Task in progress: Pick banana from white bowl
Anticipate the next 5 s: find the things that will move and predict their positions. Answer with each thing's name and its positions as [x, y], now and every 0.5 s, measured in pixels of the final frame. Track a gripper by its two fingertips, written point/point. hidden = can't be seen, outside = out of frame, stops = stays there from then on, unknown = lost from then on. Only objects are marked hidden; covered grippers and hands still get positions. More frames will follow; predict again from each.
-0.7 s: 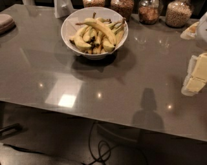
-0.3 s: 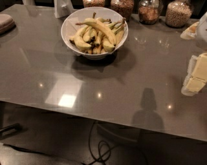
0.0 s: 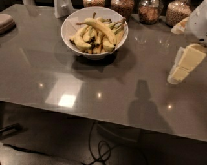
robot gripper: [172, 82]/[172, 31] [159, 74]/[161, 29] [144, 62]/[150, 20] [129, 49]/[138, 13] [120, 42]/[127, 15] [110, 35]/[117, 16] [105, 31]/[110, 17] [101, 30]/[105, 19] [99, 33]/[104, 22] [99, 35]/[104, 23] [102, 33]/[106, 23]

